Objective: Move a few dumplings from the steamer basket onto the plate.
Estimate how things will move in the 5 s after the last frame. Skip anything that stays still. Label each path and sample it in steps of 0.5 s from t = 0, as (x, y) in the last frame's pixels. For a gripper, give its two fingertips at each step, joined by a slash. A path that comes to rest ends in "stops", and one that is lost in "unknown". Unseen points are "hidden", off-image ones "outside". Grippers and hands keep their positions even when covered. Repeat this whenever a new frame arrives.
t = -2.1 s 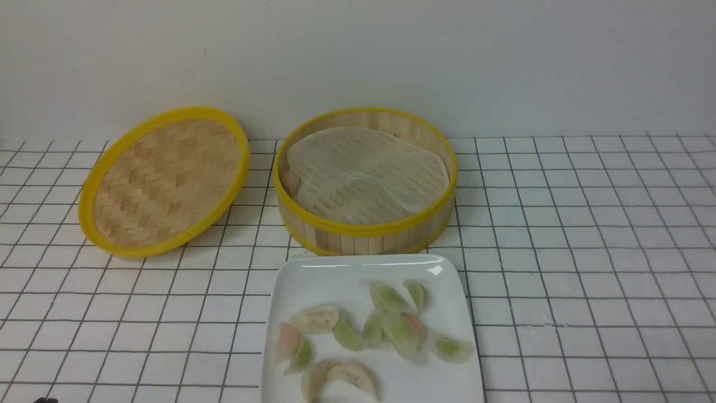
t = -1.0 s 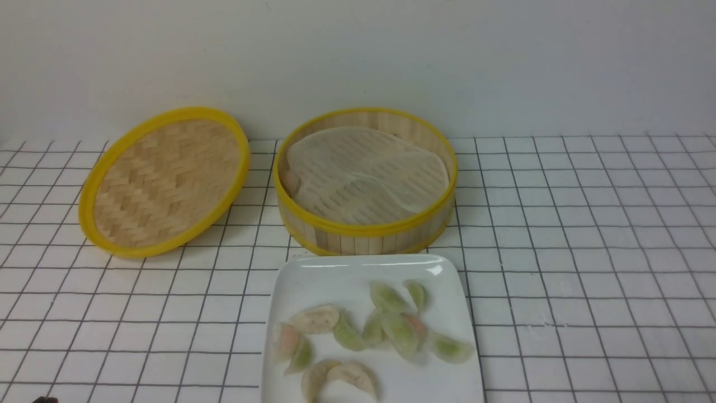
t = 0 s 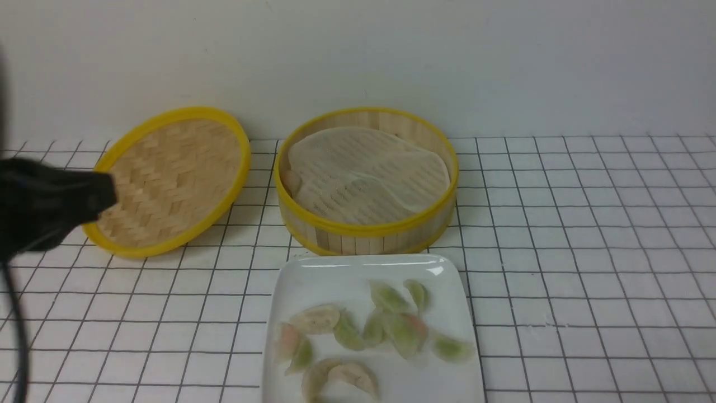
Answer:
pale pink dumpling: (291, 180) (291, 180) (291, 180) hidden hidden (281, 169) hidden hidden hidden hidden hidden
robot's left gripper: (117, 201)/(117, 201) (258, 180)/(258, 180) (308, 163)/(308, 163) (288, 174)/(308, 189) (295, 180)/(313, 194) (309, 158)/(313, 160) (285, 155)/(302, 171) (279, 164)/(298, 179) (293, 174)/(303, 180) (308, 137)/(319, 142) (333, 143)/(345, 147)

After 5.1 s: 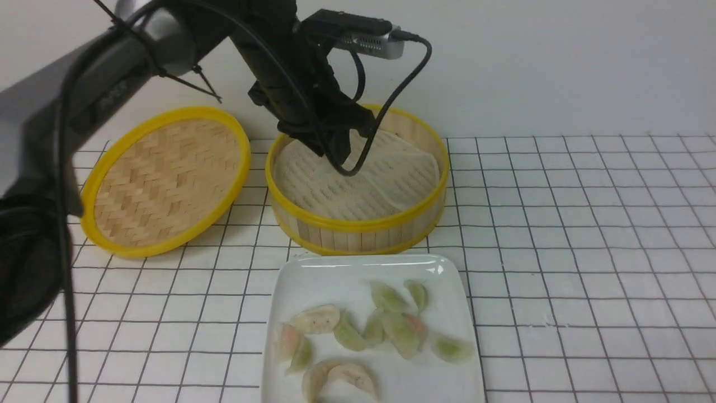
robot's left gripper: (330, 158)/(343, 161) (351, 296)/(362, 304) (336, 193)/(370, 211) (304, 188)/(327, 195) (307, 204)/(339, 214) (319, 219)/(322, 220) (332, 143)/(332, 143) (261, 165)/(261, 165) (206, 222)/(206, 222) outside outside

